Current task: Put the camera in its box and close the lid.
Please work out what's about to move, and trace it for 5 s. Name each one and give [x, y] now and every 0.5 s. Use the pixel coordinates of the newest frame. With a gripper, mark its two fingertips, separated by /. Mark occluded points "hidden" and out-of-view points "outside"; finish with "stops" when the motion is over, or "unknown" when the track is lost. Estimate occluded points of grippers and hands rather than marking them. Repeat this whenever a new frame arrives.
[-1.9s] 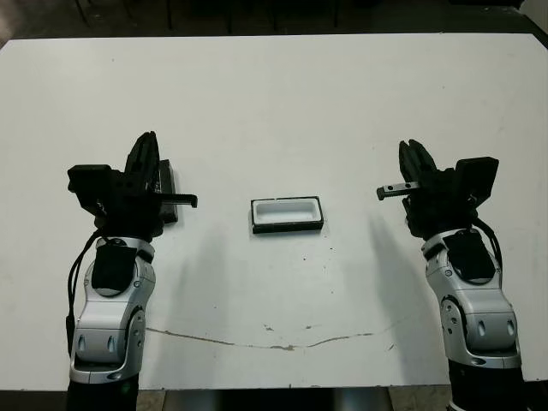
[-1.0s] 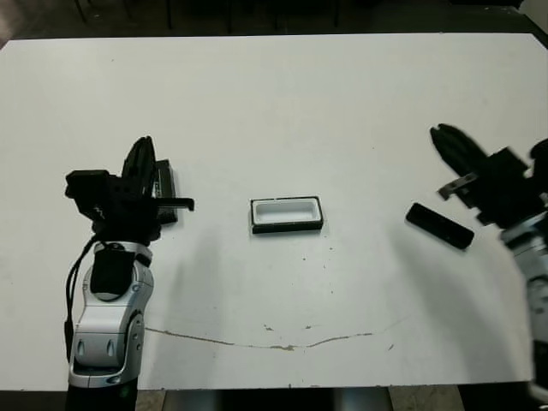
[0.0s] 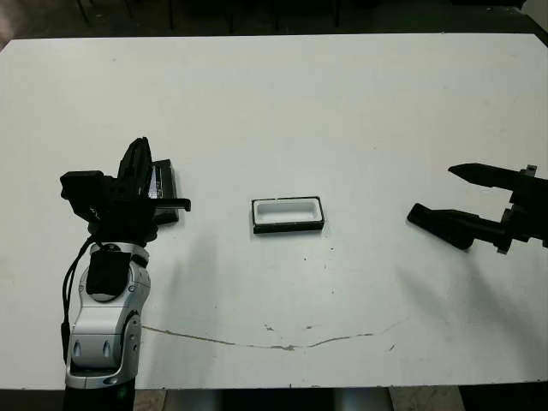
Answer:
slim black camera: [440, 226] [440, 226] [440, 226] [440, 226] [440, 226] [440, 226] [439, 229] [421, 185] [403, 142] [370, 140] [327, 167]
right gripper: [426, 212]/[448, 170] [438, 218]/[465, 179] [436, 229]/[464, 193] [434, 240]/[463, 206] [434, 250]/[463, 219] [429, 247]/[459, 218] [436, 246]/[450, 228] [418, 203]/[429, 182] [400, 159]/[408, 136] [370, 156]/[374, 133] [333, 179]/[330, 158]

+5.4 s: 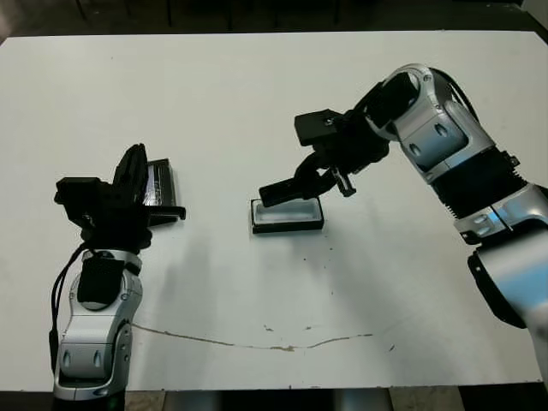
slim black camera: [293, 188] [295, 199] [300, 200] [298, 202] [295, 206] [292, 210] [288, 210] stops
left gripper: [136, 145]/[142, 143] [140, 145]/[146, 144] [142, 147]/[148, 145] [143, 149]/[150, 147] [144, 152]/[151, 150] [145, 155]/[152, 153] [145, 156]/[151, 154] stops
right gripper: [302, 198]/[295, 178] [306, 208]/[298, 186] [311, 208]/[303, 187] [309, 210]/[302, 189] [305, 214]/[298, 194] [301, 217]/[294, 197] [297, 217]/[290, 198] [293, 217]/[286, 199] [292, 218]/[286, 199] [290, 220]/[285, 195] [287, 226]/[286, 170]

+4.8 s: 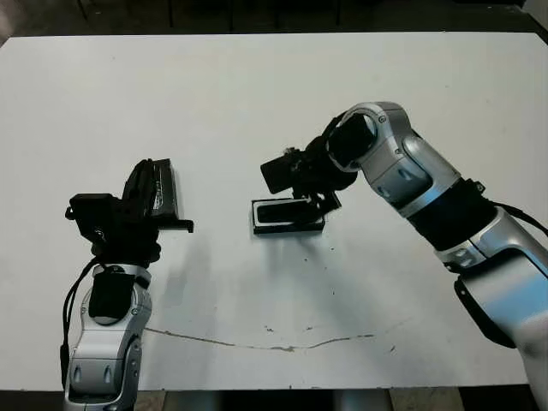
left gripper: [144, 160]/[151, 158] [144, 159]/[151, 157] [142, 158]/[148, 157] [140, 155]/[146, 153] [140, 156]/[146, 155] [140, 158]/[146, 156] [137, 158]/[143, 156] [132, 157]/[138, 155] [128, 159]/[135, 157] [122, 165]/[130, 164] [122, 168]/[163, 170]
right gripper: [288, 223]/[283, 185] [293, 208]/[298, 140] [308, 159]/[325, 85] [325, 164]/[360, 129] [314, 179]/[336, 156] [303, 194]/[313, 182] [321, 183]/[328, 176] [358, 153]/[367, 149] [387, 128]/[396, 124] [386, 132]/[395, 129] [385, 132]/[394, 129]

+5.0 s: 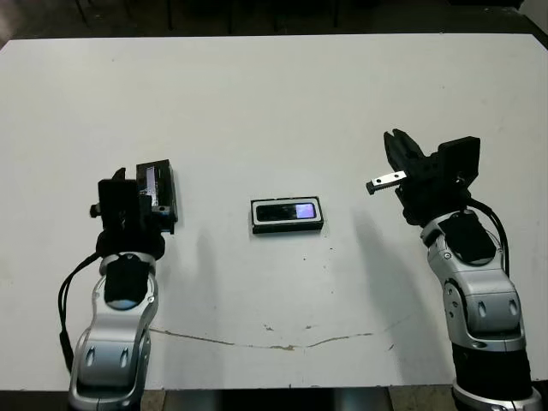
black box lid: [158, 194] [158, 194] [158, 194] [157, 194] [156, 194] [158, 186] [167, 164] [175, 143] [221, 148] [253, 162] [271, 179]
left gripper: [122, 168]/[163, 170] [104, 163]/[176, 164] [112, 177]/[182, 176] [121, 188]/[183, 186] [129, 196]/[178, 194] [135, 194]/[177, 194] [140, 176]/[182, 181] [145, 158]/[187, 168] [187, 146]/[217, 173] [220, 149]/[242, 185] [240, 163]/[259, 198]
right gripper: [385, 132]/[394, 129] [380, 135]/[389, 133] [378, 139]/[387, 136] [376, 142]/[385, 139] [375, 144]/[383, 141] [376, 145]/[384, 142] [379, 145]/[387, 142] [383, 145]/[391, 141] [408, 132]/[416, 128] [418, 126]/[427, 122] [415, 127]/[424, 123]

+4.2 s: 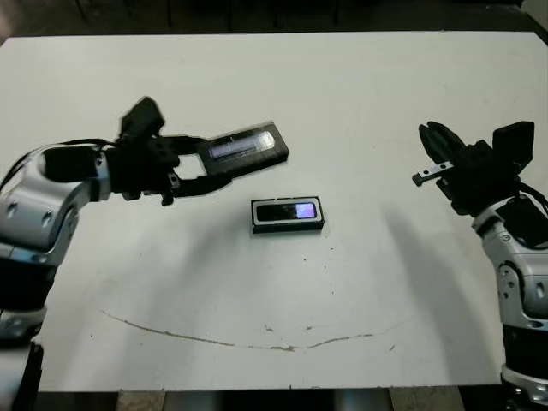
black box lid: [243, 152] [260, 169] [277, 186] [295, 202] [291, 203] [287, 203] [285, 204] [272, 201] [265, 199] [267, 201] [271, 202]
left gripper: [208, 141]/[232, 177] [228, 155]/[249, 190] [249, 168]/[266, 204] [269, 182]/[283, 217] [264, 183]/[276, 219] [260, 184]/[270, 221] [257, 185]/[267, 222] [243, 191]/[251, 226] [235, 195]/[243, 231] [237, 197]/[246, 234] [242, 199]/[251, 236]
right gripper: [420, 125]/[428, 122] [417, 126]/[426, 123] [414, 128]/[423, 124] [412, 129]/[420, 125] [409, 133]/[417, 128] [405, 136]/[414, 131] [402, 138]/[410, 134] stops

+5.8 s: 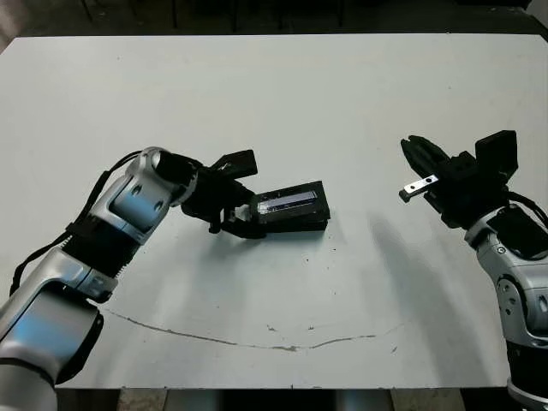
left gripper: [259, 197]/[266, 235] [263, 197]/[269, 235] [265, 198]/[269, 235] [272, 191]/[271, 251] [204, 183]/[211, 235] [170, 122]/[212, 150] [255, 138]/[277, 143] [281, 190]/[288, 191] [276, 186]/[284, 188] [206, 136]/[213, 137] [150, 97]/[156, 96]

